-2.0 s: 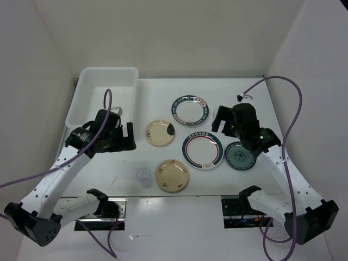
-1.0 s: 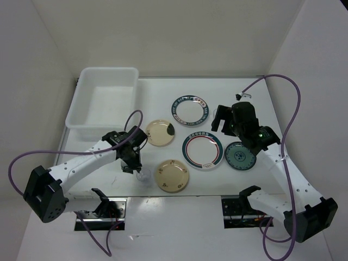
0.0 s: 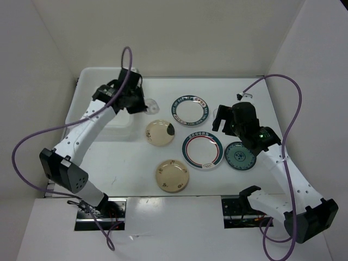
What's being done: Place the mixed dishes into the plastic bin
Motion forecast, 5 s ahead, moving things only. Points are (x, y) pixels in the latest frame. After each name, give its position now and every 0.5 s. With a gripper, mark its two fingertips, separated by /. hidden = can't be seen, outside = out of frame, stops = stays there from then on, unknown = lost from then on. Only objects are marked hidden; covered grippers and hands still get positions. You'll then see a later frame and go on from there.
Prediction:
clear plastic cup: (151, 107) (129, 105) (120, 106) stops
robot's left gripper: (145, 109)/(145, 109) (109, 99)/(109, 99) (116, 112)/(116, 112) (112, 112)/(124, 108) (113, 73)/(126, 67) (182, 118)/(193, 119) (212, 109)/(221, 110) (215, 117)/(223, 117) (211, 113)/(218, 113) (210, 115)/(215, 115) (212, 118)/(212, 118)
robot's right gripper: (214, 123)/(234, 127) (215, 122)/(235, 126) (216, 122)/(235, 126) (216, 122)/(235, 126) (217, 122)/(237, 126) (241, 113)/(254, 121) (242, 118)/(253, 127) (241, 119)/(253, 128) stops

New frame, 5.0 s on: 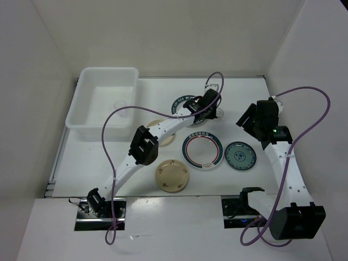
clear plastic cup: (218, 114) (163, 71) (119, 93) (119, 101) (120, 102) (120, 103) hidden (120, 103) stops
robot's left gripper: (213, 114)/(213, 114) (142, 67)/(142, 67) (111, 97)/(111, 97) (114, 103)/(114, 103) (114, 102)/(114, 102) (106, 98)/(123, 93) (161, 98)/(175, 95) (172, 99)/(184, 95) (169, 105)/(180, 102) (172, 112)/(179, 109) (176, 114)/(179, 112)

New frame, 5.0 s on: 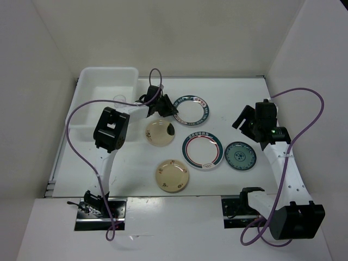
clear plastic cup: (120, 103) (120, 103) hidden (119, 103) (116, 101) (112, 107) (114, 107) (115, 107) (115, 105) (116, 105) (116, 110)
white plate with lettered green rim: (191, 110) (194, 110) (194, 81) (140, 55) (100, 85) (88, 95) (85, 91) (88, 92) (96, 93) (102, 94) (105, 96)
robot's left gripper: (175, 114)/(178, 112) (179, 114)/(179, 114) (177, 82)/(177, 82) (84, 60)/(84, 60) (79, 96)/(79, 96) (80, 108)/(80, 108) (70, 96)/(70, 96) (75, 96)/(75, 96) (88, 93)/(88, 93) (86, 102)/(97, 97) (81, 93)/(97, 86)

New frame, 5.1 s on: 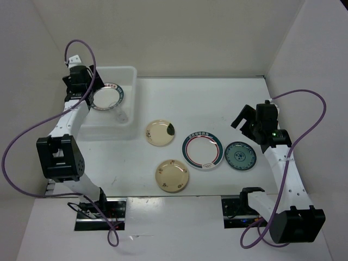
white plate with green and red rim: (202, 150) (202, 150) (202, 150) (202, 150) (202, 150) (202, 150) (202, 150) (203, 150) (204, 149) (200, 140) (145, 67)
robot's left gripper: (81, 88)/(98, 81) (106, 103)/(110, 101) (111, 109)/(114, 108) (98, 93)/(112, 85) (146, 101)/(160, 99) (165, 151)/(177, 148) (174, 154)/(187, 149) (181, 150)/(191, 146) (192, 149)/(192, 149) (182, 134)/(182, 134) (116, 72)/(116, 72)

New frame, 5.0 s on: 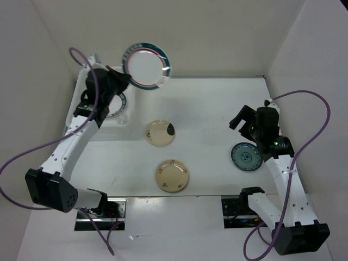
white plate with green and red rim: (146, 66) (100, 87) (101, 102) (107, 102) stops
cream plate with dark patch: (160, 133) (160, 133) (160, 133) (160, 133) (160, 133) (160, 133) (160, 133) (160, 133) (161, 132) (176, 122) (165, 103)
robot's left gripper: (130, 76)/(130, 76) (87, 95)/(87, 95) (91, 109)/(91, 109) (92, 113)/(99, 102) (85, 90)/(97, 76) (128, 137)/(137, 125) (144, 161)/(153, 148) (152, 152)/(157, 144) (159, 144)/(160, 143) (167, 139)/(167, 139) (149, 88)/(149, 88)

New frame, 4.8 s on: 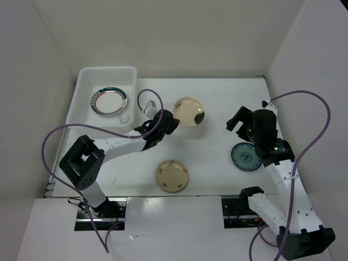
cream plate with dark patch: (189, 112) (133, 91) (96, 90) (101, 95) (106, 98) (109, 100) stops
tan plate with small flowers: (172, 176) (172, 176) (172, 176) (172, 176) (172, 176) (172, 176) (172, 176) (172, 176) (173, 175) (183, 157) (186, 113)
robot's left gripper: (178, 121)/(178, 121) (107, 82)/(107, 82) (93, 100)/(93, 100) (99, 106)/(99, 106) (97, 96)/(98, 94) (106, 89)/(114, 75) (141, 139)/(155, 132) (141, 173)/(155, 169) (156, 176)/(161, 175) (166, 164)/(166, 164) (137, 90)/(137, 90)

